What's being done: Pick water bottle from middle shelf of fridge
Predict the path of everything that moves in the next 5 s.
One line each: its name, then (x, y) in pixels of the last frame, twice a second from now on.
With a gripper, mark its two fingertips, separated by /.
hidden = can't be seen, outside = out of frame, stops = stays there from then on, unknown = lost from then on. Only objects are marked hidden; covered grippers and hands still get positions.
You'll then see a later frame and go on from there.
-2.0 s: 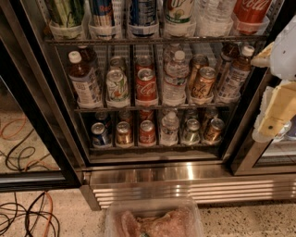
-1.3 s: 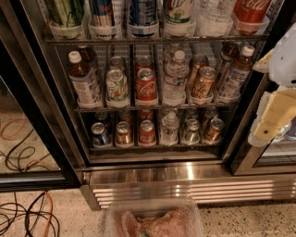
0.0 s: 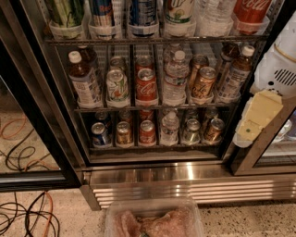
robot gripper with yellow fingers: (240, 144)/(251, 90) (221, 139)/(240, 91) (193, 133)/(226, 92) (182, 136)/(218, 97) (179, 137)/(216, 100) (171, 126)/(214, 101) (169, 122)/(213, 101) (157, 116)/(201, 100) (152, 109)/(195, 97) (150, 104)/(192, 94) (150, 100)/(191, 92)

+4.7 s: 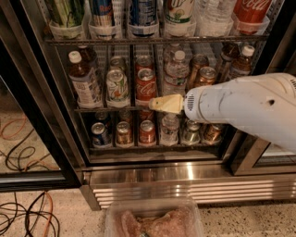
robot gripper with yellow fingers: (150, 104)/(191, 94) (150, 98)/(191, 91) (151, 95)/(191, 89) (153, 93)/(191, 87) (154, 90)/(191, 85) (155, 87)/(190, 82) (156, 83)/(190, 79) (156, 81)/(189, 78) (158, 82)/(188, 79) (161, 83)/(187, 80) (163, 83)/(186, 81)

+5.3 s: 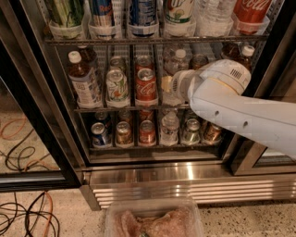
clear plastic water bottle: (175, 78) (176, 77) (177, 77) (177, 77) (178, 76) stops
robot gripper with yellow fingers: (163, 83)/(186, 81) (163, 82)/(187, 81) (163, 82)/(188, 81) (163, 82)/(188, 81) (164, 81)/(189, 80) (164, 80)/(189, 80) (165, 80)/(190, 80) stops

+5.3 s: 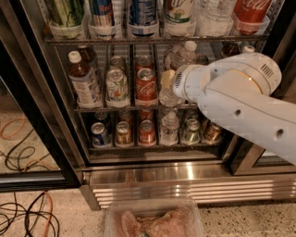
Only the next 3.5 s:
clear plastic water bottle: (179, 75) (180, 79) (182, 82) (186, 88) (193, 102) (192, 108) (193, 115) (194, 120)
robot gripper with yellow fingers: (163, 79)/(189, 81) (165, 81)/(190, 85) (166, 84)/(192, 88) (170, 89)/(195, 95) (179, 100)/(200, 111) (177, 107)/(200, 116) (177, 114)/(200, 123) (177, 118)/(202, 127)

